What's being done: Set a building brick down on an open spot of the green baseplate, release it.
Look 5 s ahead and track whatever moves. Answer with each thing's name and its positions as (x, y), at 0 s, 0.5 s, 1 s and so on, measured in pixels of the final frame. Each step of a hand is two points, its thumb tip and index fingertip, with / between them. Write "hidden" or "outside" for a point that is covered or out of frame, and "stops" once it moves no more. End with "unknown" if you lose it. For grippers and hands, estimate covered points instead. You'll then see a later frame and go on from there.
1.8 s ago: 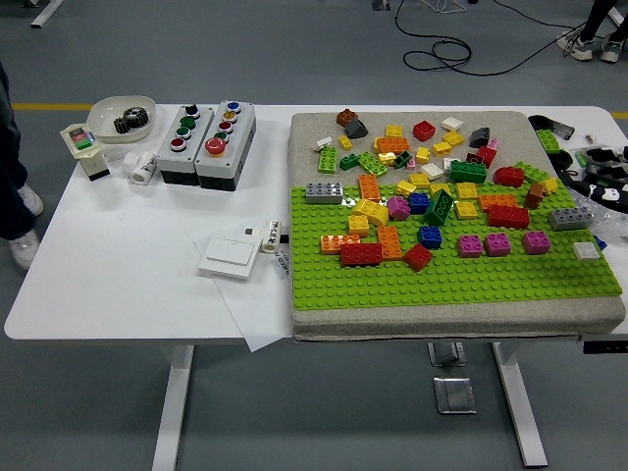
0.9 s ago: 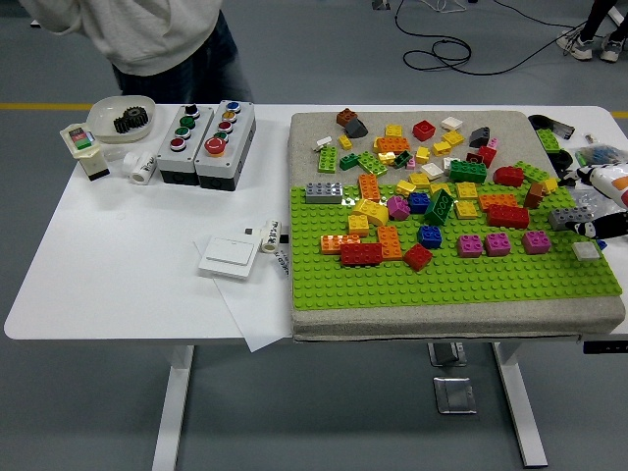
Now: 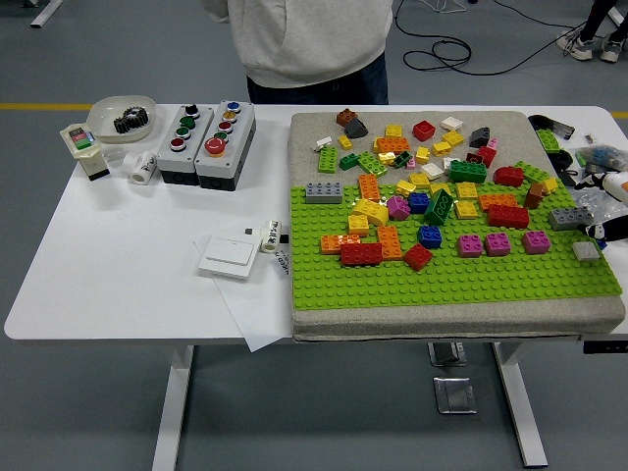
gray building brick: (570, 219) (570, 219) (570, 219) (571, 227) (571, 232) (571, 229) (575, 233) (578, 237) (574, 235) stops
robot hand: (578, 228)/(573, 188) (574, 229)/(569, 187) (573, 229)/(570, 189) (573, 226)/(567, 184) (578, 229)/(571, 186) (579, 237)/(573, 193) (579, 243)/(574, 197) (581, 244)/(575, 199) (587, 244)/(583, 200) (585, 244)/(581, 202) (572, 241)/(570, 200)
human hand on the left: outside (289, 61)/(286, 67) (542, 186)/(546, 197) (553, 212)/(558, 227) (554, 223)/(560, 238) (554, 220)/(559, 235) (560, 225)/(564, 242) (564, 230)/(569, 248) (560, 227)/(564, 244) (557, 222)/(562, 237) (431, 54)/(428, 76)
human hand on the right: outside (495, 79)/(499, 84) (581, 192)/(589, 208) (589, 211)/(599, 219) (593, 228)/(597, 244) (587, 238)/(590, 259) outside (611, 191)/(620, 201) (599, 209)/(612, 225) (623, 183)/(626, 182) (539, 81)/(546, 83)

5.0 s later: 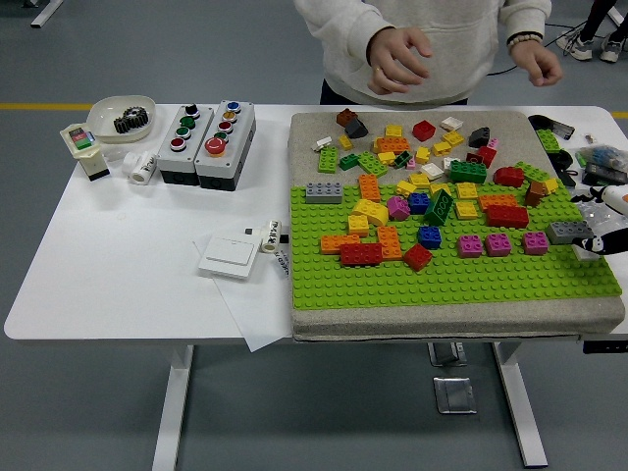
gray building brick: (570, 233) (570, 233) (570, 233) (570, 233) (570, 233) (571, 234) (571, 234) (571, 232) (567, 225) (561, 209) (530, 225)
robot hand: (572, 241)/(570, 200) (567, 242)/(568, 208) (563, 244)/(567, 215) (566, 245)/(571, 218) (565, 246)/(569, 220) (569, 249)/(573, 222) (568, 245)/(572, 223) (565, 241)/(572, 221) (561, 233)/(569, 213) (557, 218)/(563, 197) (528, 235)/(532, 211)
human hand on the left: (431, 54)/(428, 76) (344, 56)/(348, 71) (273, 57)/(283, 67) (287, 53)/(297, 63) (386, 51)/(392, 60) (444, 66)/(449, 75) (452, 105)/(454, 115) (411, 131)/(406, 142) (350, 163)/(331, 180) (310, 179)/(291, 204) (295, 174)/(288, 205)
human hand on the right: (539, 81)/(546, 83) outside outside outside (579, 130)/(575, 143) (575, 170)/(576, 183) (571, 186)/(576, 195) (570, 190)/(576, 198) (570, 191)/(579, 196) (567, 188)/(583, 189) (567, 187)/(581, 188)

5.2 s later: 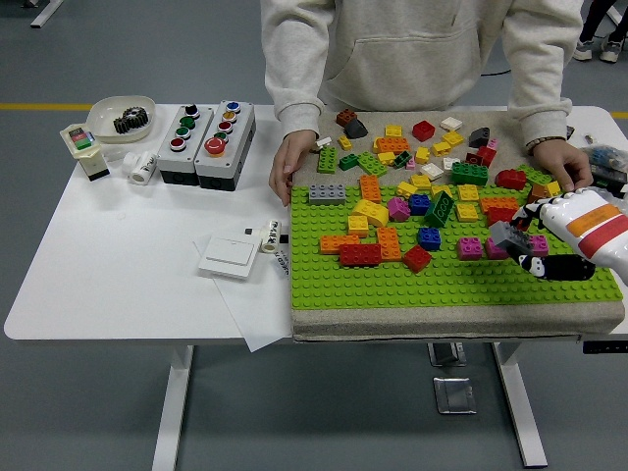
gray building brick: (511, 240) (480, 276) (465, 272) (462, 279) stops
robot hand: (510, 250)/(513, 225) (477, 286)/(475, 261) (464, 283)/(459, 255) (462, 289)/(455, 264) (464, 287)/(455, 260) (472, 289)/(449, 253) (469, 271)/(447, 227) (453, 245)/(445, 215) (463, 255)/(446, 248) (470, 276)/(445, 265) (466, 280)/(441, 269)
human hand on the left: (289, 174)/(286, 205) (284, 181)/(289, 201) (284, 188)/(289, 203) (284, 189)/(289, 204) (285, 190)/(289, 205) stops
human hand on the right: (568, 189)/(579, 189) (571, 185)/(575, 192) (556, 169)/(568, 184) (491, 131)/(532, 151) (482, 134)/(519, 160) stops

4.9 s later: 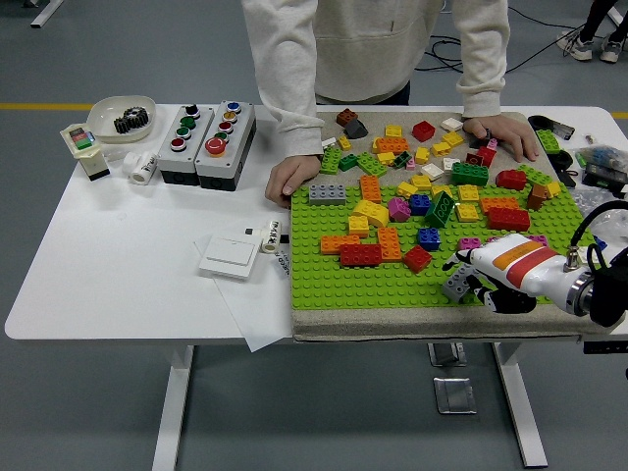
gray building brick: (462, 282) (462, 282) (462, 282) (464, 281) (467, 279) (466, 281) (465, 283) (466, 284) (471, 285) stops
robot hand: (468, 279)/(443, 268) (459, 285)/(434, 275) (457, 291)/(432, 282) (466, 295)/(440, 286) (469, 298)/(442, 289) (466, 295)/(440, 287) (464, 287)/(439, 280) (472, 294)/(446, 286) (479, 292)/(453, 286) (484, 295)/(459, 288) (478, 295)/(454, 289)
human hand on the left: (286, 193)/(289, 206) (287, 194)/(289, 207) (287, 194)/(289, 207) (288, 194)/(289, 207) (291, 188)/(288, 207) (298, 188)/(288, 206) stops
human hand on the right: (481, 134)/(519, 160) (481, 134)/(519, 160) (481, 134)/(519, 160) (481, 134)/(519, 160) (526, 141)/(556, 169) (555, 163)/(579, 193) (548, 170)/(577, 204) stops

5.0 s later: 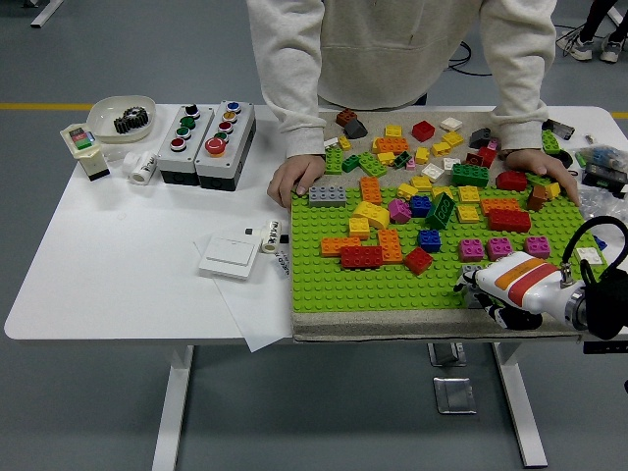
robot hand: (478, 295)/(454, 289) (462, 242)/(439, 236) (470, 271)/(455, 260) (477, 291)/(467, 279) (483, 296)/(472, 287) (485, 297)/(475, 291) (485, 297)/(475, 290) (482, 299)/(473, 292) stops

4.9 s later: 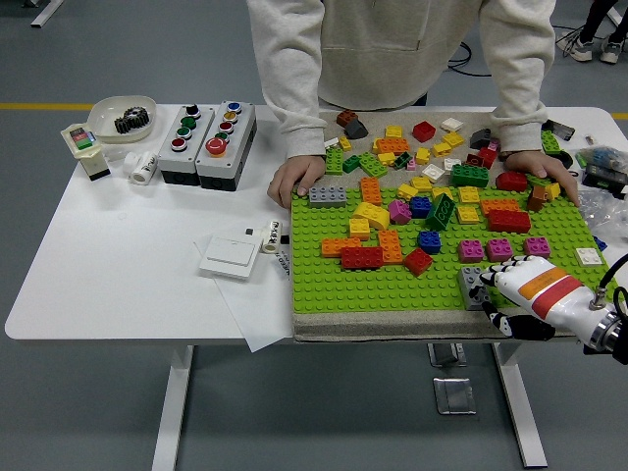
robot hand: (484, 303)/(472, 293) (479, 304)/(468, 295) (477, 300)/(465, 292) (479, 301)/(467, 293) (480, 303)/(468, 293) (481, 304)/(469, 294) (477, 286)/(465, 278) (511, 265)/(504, 226) (539, 250)/(534, 191) (540, 256)/(531, 215) (540, 256)/(533, 229)

